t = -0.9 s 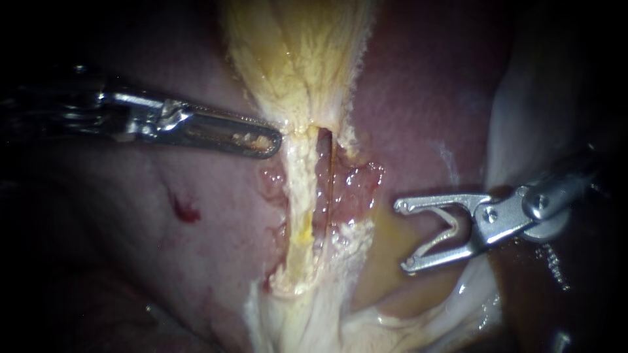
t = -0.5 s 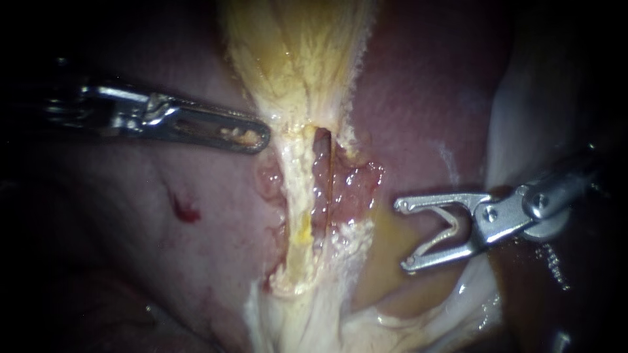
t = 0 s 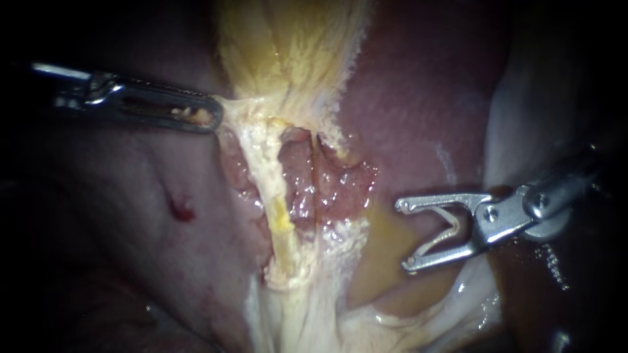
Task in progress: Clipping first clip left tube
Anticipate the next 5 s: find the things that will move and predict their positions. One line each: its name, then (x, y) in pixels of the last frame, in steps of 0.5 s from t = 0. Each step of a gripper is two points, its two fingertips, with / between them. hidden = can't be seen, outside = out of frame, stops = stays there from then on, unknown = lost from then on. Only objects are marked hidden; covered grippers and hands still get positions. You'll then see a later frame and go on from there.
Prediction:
white surgical clip: (435, 230) (416, 231) (376, 228) (343, 229) (329, 231) (327, 230) (311, 243) (295, 250) (280, 258) (279, 273) (282, 286)
pale cystic duct tube: (273, 196) (272, 195) (274, 196) (276, 197) (277, 197) (277, 197) (276, 198) (272, 200) (268, 203) (269, 211) (270, 218)
left gripper: (222, 112)/(221, 118) (223, 108)/(222, 114) (227, 107)/(226, 113) (230, 107)/(229, 113) (232, 108)/(231, 114) (233, 109)/(232, 115) (235, 109)/(234, 115) (238, 109)/(237, 115) stops
right gripper: (397, 205)/(404, 268) (379, 206)/(385, 268) (341, 204)/(343, 265) (311, 206)/(310, 264) (299, 210)/(297, 264) (294, 210)/(295, 262) (274, 223)/(279, 277) (256, 232)/(264, 284) (238, 240)/(249, 291) (237, 255)/(250, 308) (241, 269)/(253, 324)

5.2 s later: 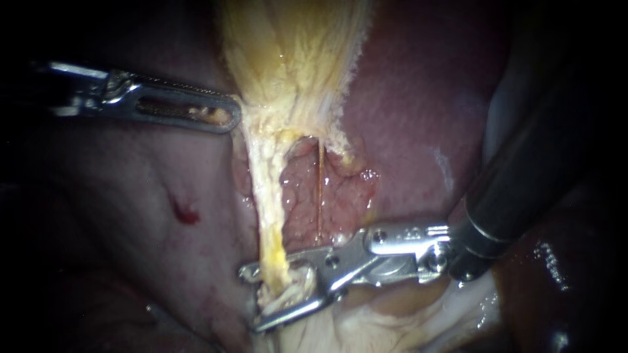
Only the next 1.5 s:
white surgical clip: (282, 290) (272, 285) (260, 279) (259, 277)
right gripper: (240, 273)/(252, 329) (232, 276)/(241, 313) (222, 280)/(224, 289) (221, 278)/(223, 287)

